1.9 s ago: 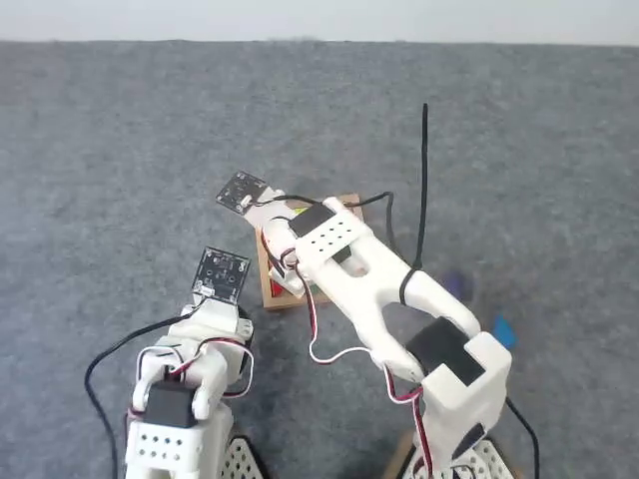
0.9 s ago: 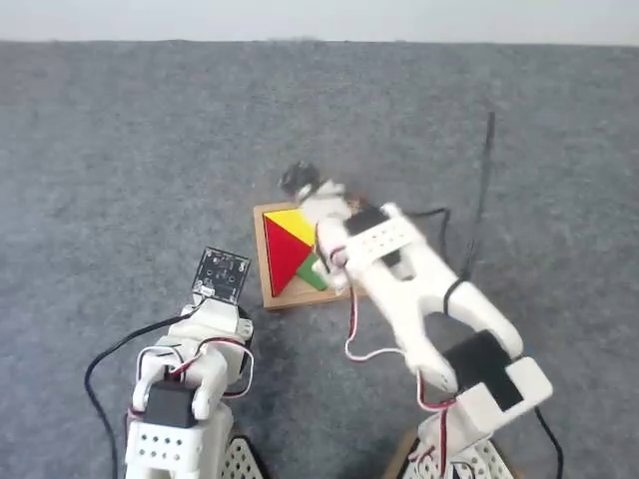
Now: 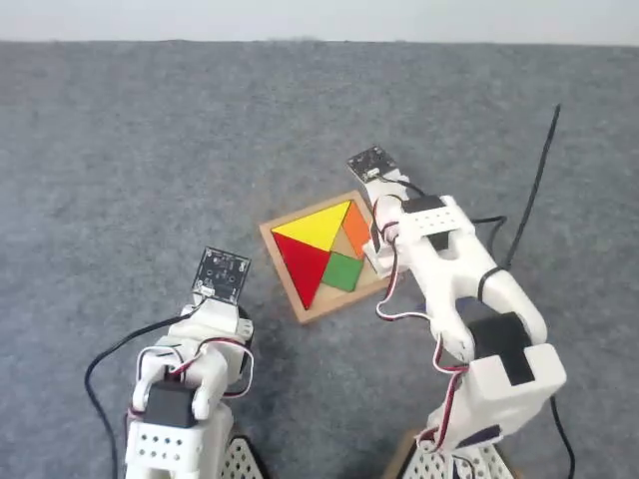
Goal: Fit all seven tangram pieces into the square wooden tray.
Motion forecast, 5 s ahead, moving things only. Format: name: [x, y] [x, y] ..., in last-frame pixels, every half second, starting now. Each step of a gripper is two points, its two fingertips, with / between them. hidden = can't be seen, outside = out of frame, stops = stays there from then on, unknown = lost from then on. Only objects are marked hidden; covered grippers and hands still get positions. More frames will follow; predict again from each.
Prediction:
purple triangle: [442, 295] [442, 295] [442, 295] [443, 294] hidden hidden [447, 289] [449, 287] [448, 285] [443, 284] [432, 279]
right gripper: [396, 267]/[406, 263] [425, 273]/[440, 270] [438, 287]/[462, 289] [434, 289]/[465, 296] [437, 286]/[465, 288] [439, 285]/[464, 283] [438, 286]/[462, 283] [440, 283]/[462, 281] [439, 279]/[462, 276] [433, 280]/[456, 274] [423, 275]/[446, 270]

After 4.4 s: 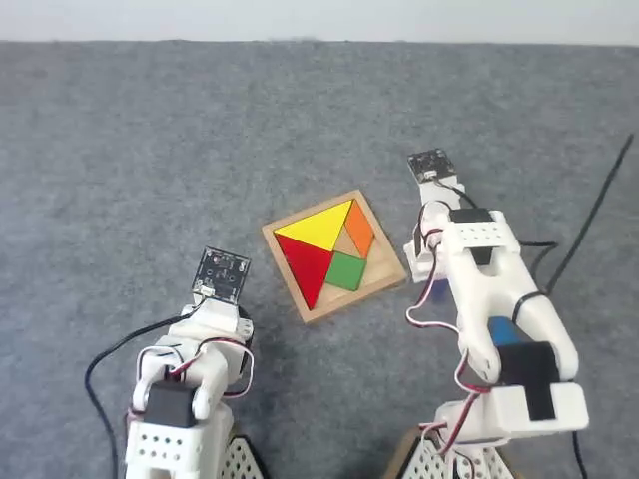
purple triangle: [445, 285] [435, 280] [424, 274] [410, 269] [381, 269] [375, 268] stops
right gripper: [435, 281]/[458, 275] [425, 276]/[448, 271] [415, 271]/[438, 266] [400, 266]/[423, 263] [371, 263]/[394, 263] [365, 262]/[389, 264] [367, 260]/[392, 261] [375, 259]/[396, 258] [385, 266]/[399, 264] [386, 270]/[397, 268] [438, 272]/[450, 271]

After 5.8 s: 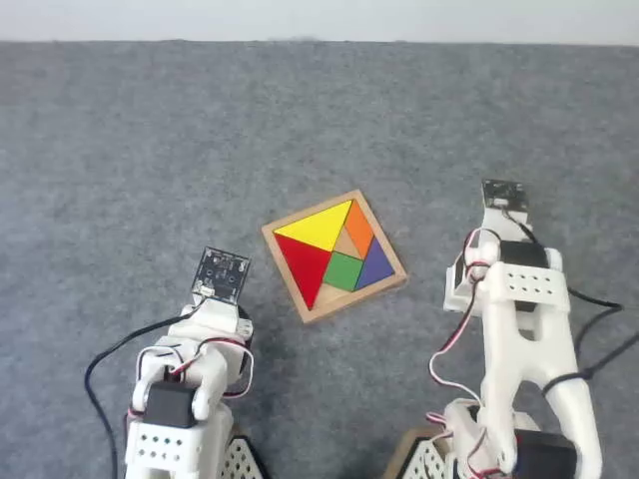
small light blue triangle: hidden [503, 335] [503, 335] [503, 335] [503, 329] hidden hidden [333, 288] hidden [321, 289] [324, 288]
right gripper: [472, 304]/[495, 307] [506, 322]/[531, 332] [502, 329]/[526, 339] [499, 330]/[519, 339] [498, 324]/[517, 329] [448, 284]/[465, 283] [358, 244]/[373, 236] [329, 289]/[337, 274] [329, 290]/[330, 273] stops

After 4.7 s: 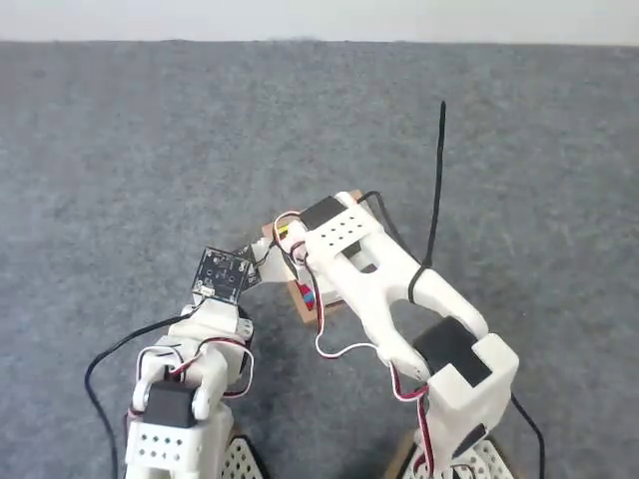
small light blue triangle: [321, 289] [326, 287] [327, 291] [326, 292] [326, 292] [325, 288] [324, 276] stops
right gripper: [329, 293]/[326, 276] [334, 291]/[329, 274] [335, 295]/[329, 278] [334, 296]/[329, 279] [334, 296]/[329, 279] [334, 293]/[330, 272] [342, 264]/[346, 244] [354, 247]/[365, 235] [356, 271]/[365, 264] [337, 273]/[345, 266] [332, 275]/[340, 268]

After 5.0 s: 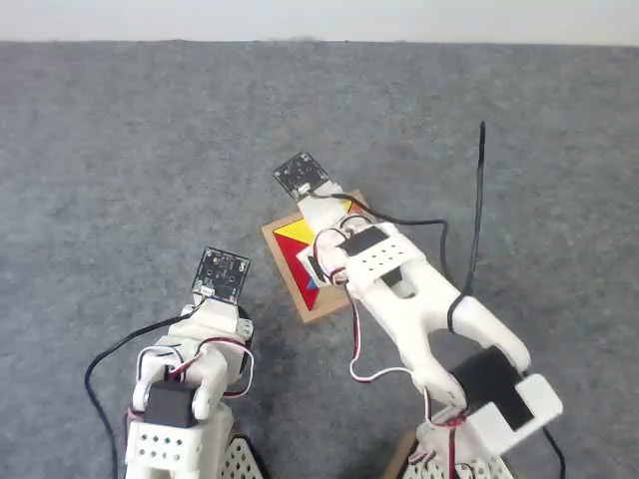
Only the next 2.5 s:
small light blue triangle: [324, 277] [325, 285] [326, 292] stops
right gripper: [332, 275]/[340, 268] [330, 282]/[338, 275] [328, 288]/[336, 281] [340, 284]/[348, 277] [381, 280]/[391, 275] [414, 284]/[425, 280]

